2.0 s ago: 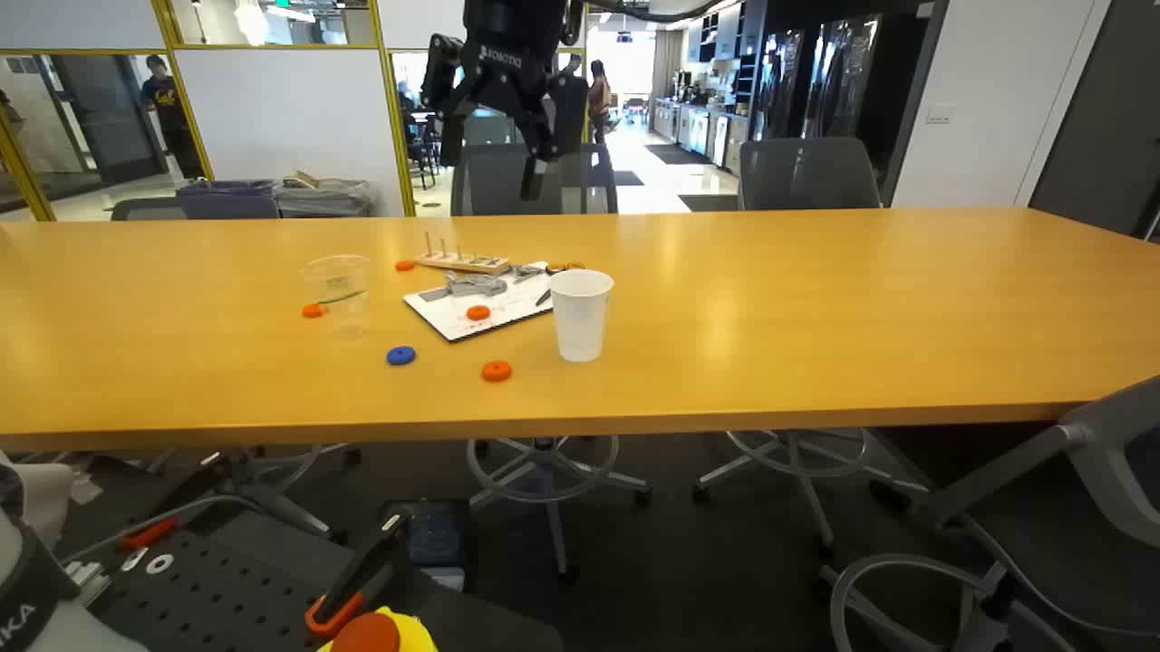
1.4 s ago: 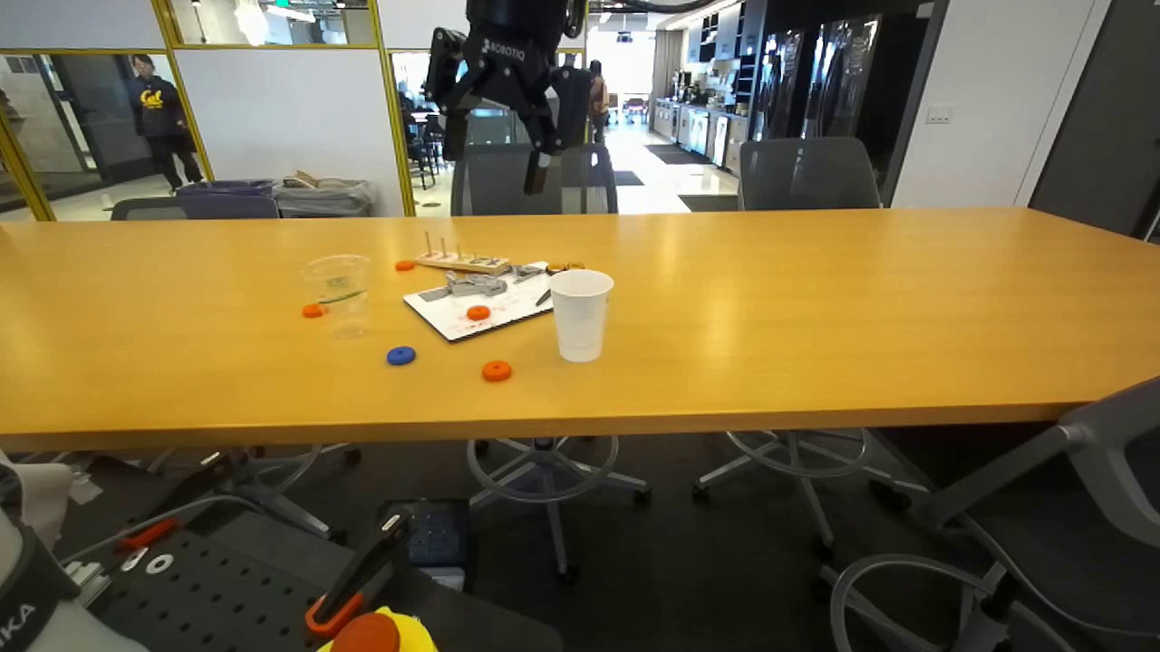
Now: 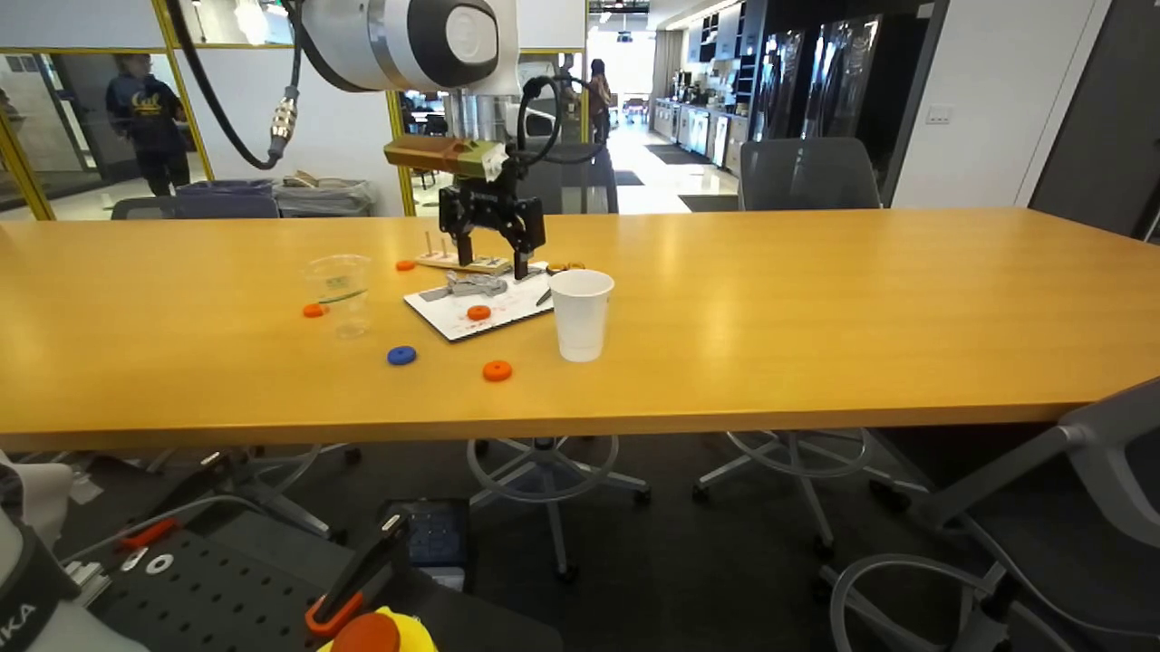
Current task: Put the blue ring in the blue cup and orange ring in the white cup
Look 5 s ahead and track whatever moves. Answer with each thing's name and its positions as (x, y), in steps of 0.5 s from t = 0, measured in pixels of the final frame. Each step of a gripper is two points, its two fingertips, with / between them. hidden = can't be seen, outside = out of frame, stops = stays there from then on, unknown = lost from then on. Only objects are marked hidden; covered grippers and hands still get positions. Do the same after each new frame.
orange ring: (497, 371) (497, 371) (497, 371) (497, 371) (497, 371) (497, 371) (497, 371) (497, 371) (498, 371) (493, 366) (495, 306)
gripper: (520, 277)/(469, 266) (526, 293)/(477, 282) (530, 319)/(484, 306) (526, 359)/(480, 342) (520, 366)/(474, 350) (521, 373)/(477, 356) (515, 383)/(477, 359) (517, 384)/(481, 358) (513, 382)/(485, 362) (509, 373)/(492, 362) (501, 316)/(482, 307)

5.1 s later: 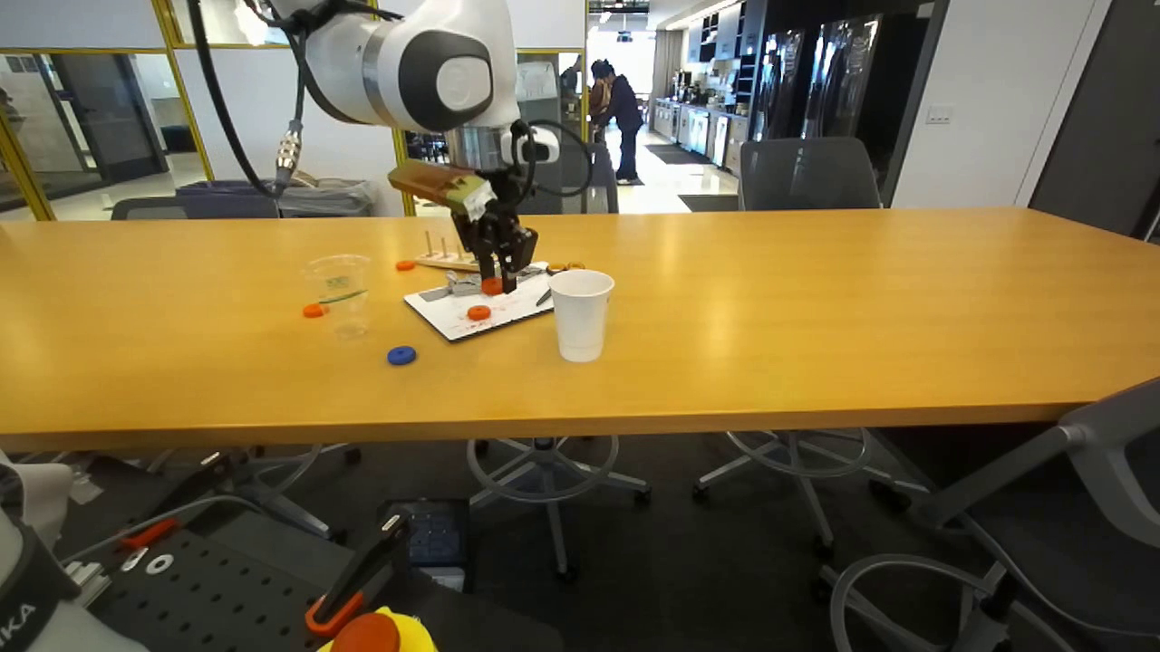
orange ring: (497, 286) (556, 242) (568, 260) hidden hidden hidden hidden hidden hidden hidden hidden
gripper: (510, 290)/(491, 282) (572, 242)/(552, 237) (584, 263)/(564, 258) (600, 276)/(581, 271) (610, 274)/(575, 265) (599, 249)/(557, 243) (517, 222)/(472, 217) (458, 274)/(406, 269) (444, 315)/(390, 309) (438, 323)/(382, 318) (431, 348)/(375, 342)

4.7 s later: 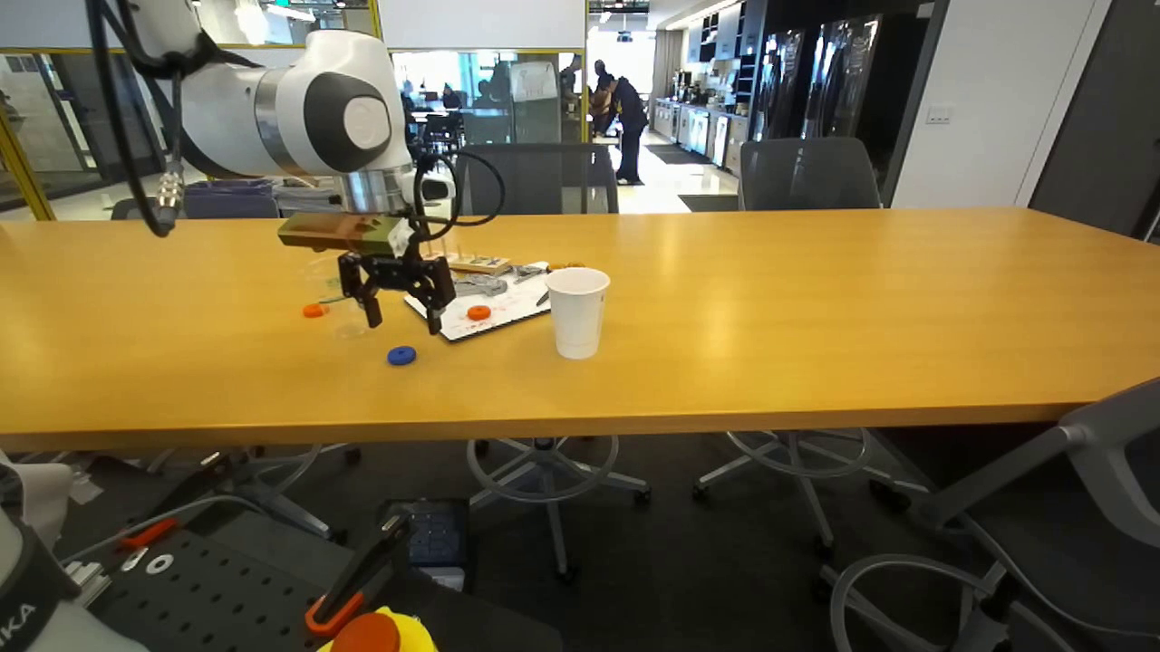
blue ring: (401, 355) (401, 355) (405, 354) (409, 354) (403, 336) (387, 303) (371, 270) (353, 260) (338, 269) (333, 287) (333, 309)
gripper: (434, 330)/(378, 325) (431, 356)/(374, 349) (433, 360)/(377, 353) (427, 358)/(398, 354) (440, 331)/(415, 330) (443, 261)/(419, 262) (400, 252)/(375, 254) (363, 263)/(335, 263) (356, 265)/(327, 265) (356, 262)/(314, 262) (367, 249)/(305, 249)

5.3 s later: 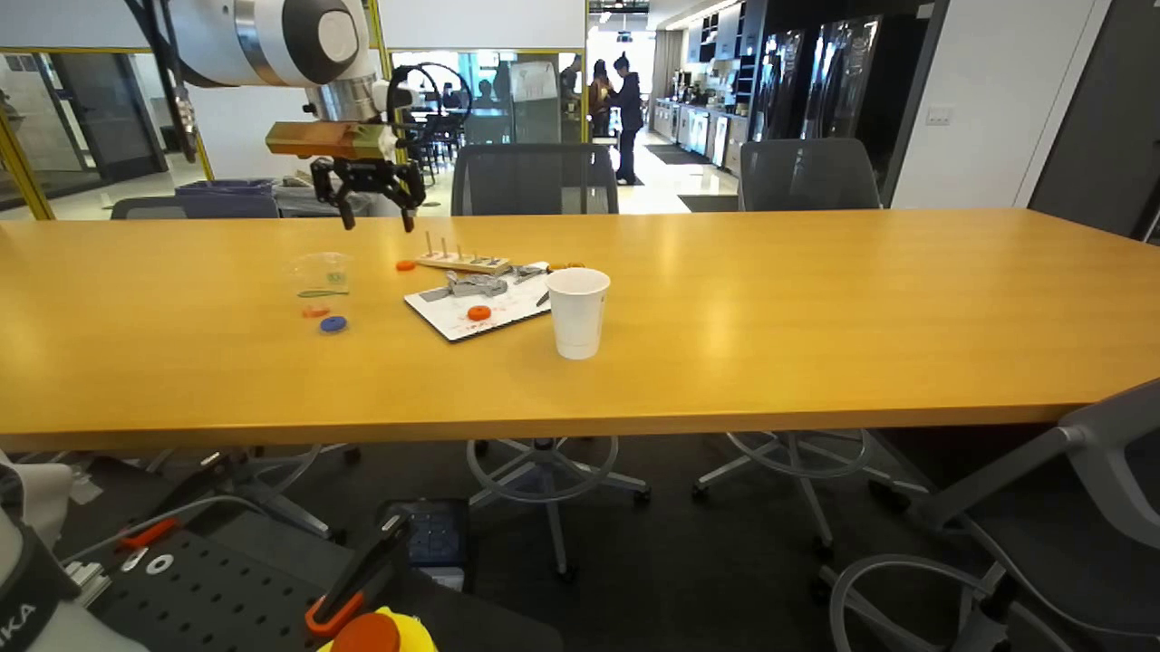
orange ring: (478, 313) (478, 313) (478, 313) (478, 313) (478, 313) (477, 313) (477, 313) (490, 293) (527, 244) (554, 241) (567, 263)
gripper: (407, 230)/(352, 228) (482, 251)/(434, 254) (500, 291)/(455, 291) (503, 306)/(458, 299) (499, 312)/(454, 302) (496, 316)/(451, 306) (487, 319)/(465, 314) (498, 301)/(478, 297) (538, 250)/(517, 247) (567, 246)/(546, 243) (579, 267)/(559, 264)

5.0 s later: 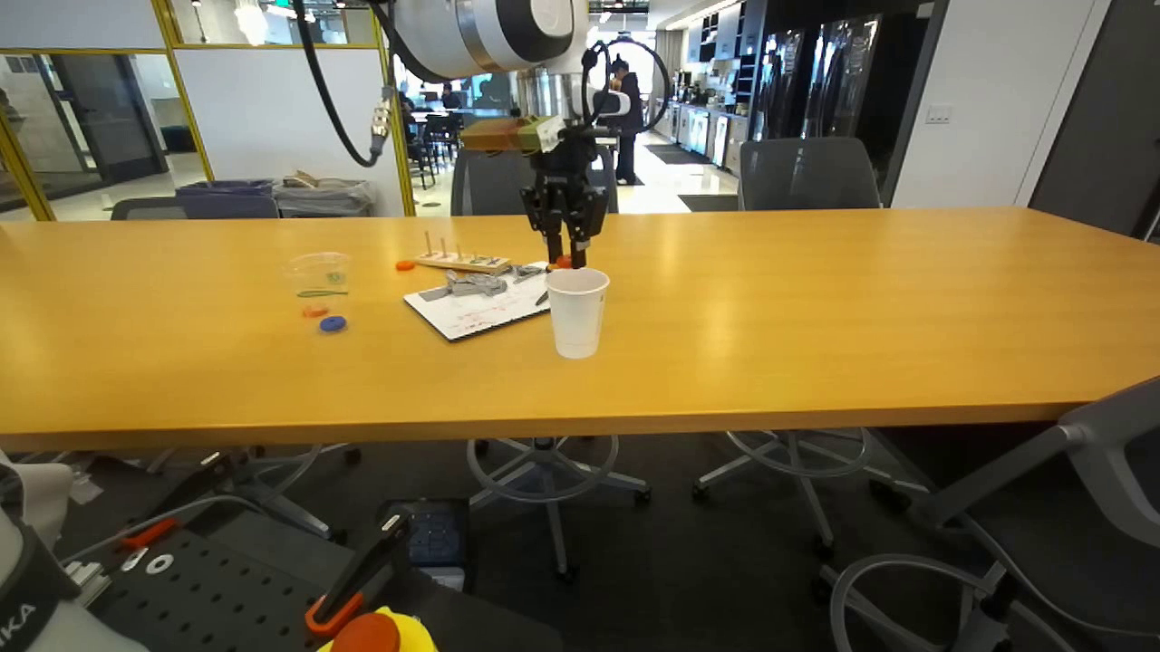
gripper: (579, 267)/(559, 264) (587, 272)/(549, 265) (583, 260)/(538, 255) (534, 254)/(490, 251) (462, 245)/(414, 245) (383, 254)/(328, 257) (330, 273)/(270, 283) (329, 276)/(272, 294) (344, 271)/(290, 289) (350, 276)/(297, 294) (359, 289)/(307, 305)

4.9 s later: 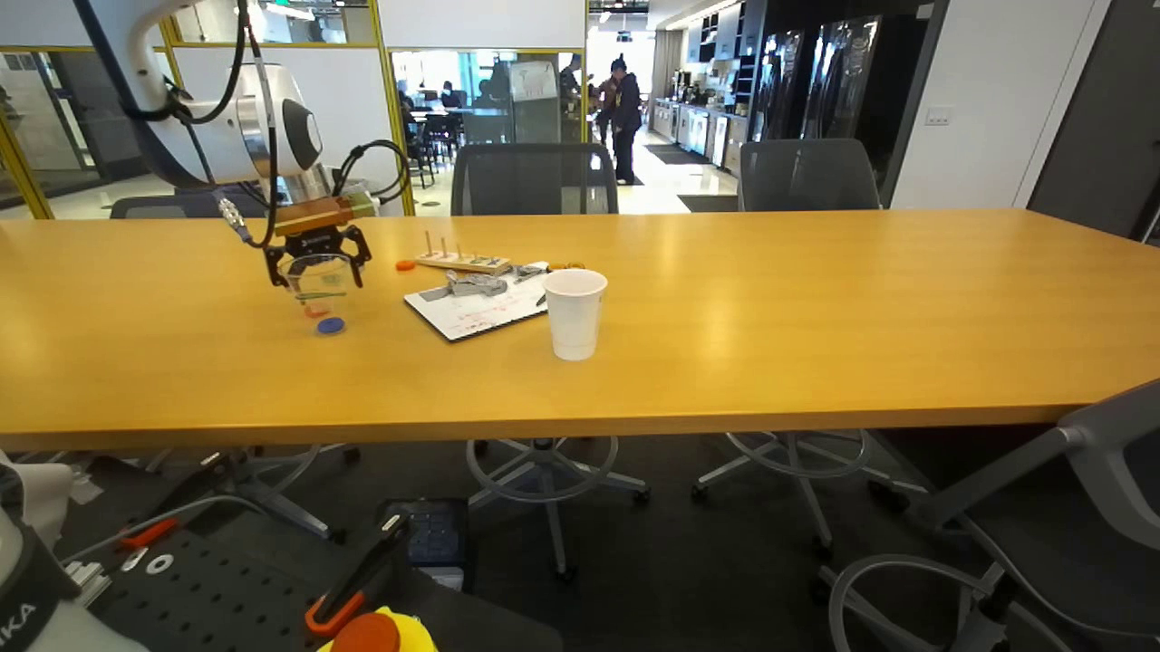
orange ring: (315, 310) (315, 310) (315, 310) (315, 310) (315, 310) (315, 310) (320, 307) (328, 301) (366, 266) (461, 231) (523, 222)
gripper: (357, 286)/(305, 302) (362, 294)/(309, 310) (358, 295)/(305, 310) (353, 296)/(299, 311) (342, 302)/(287, 317) (341, 302)/(286, 317) (332, 307)/(297, 317) (331, 307)/(306, 314) (375, 262)/(352, 267) (476, 228)/(454, 234) (543, 219)/(521, 225)

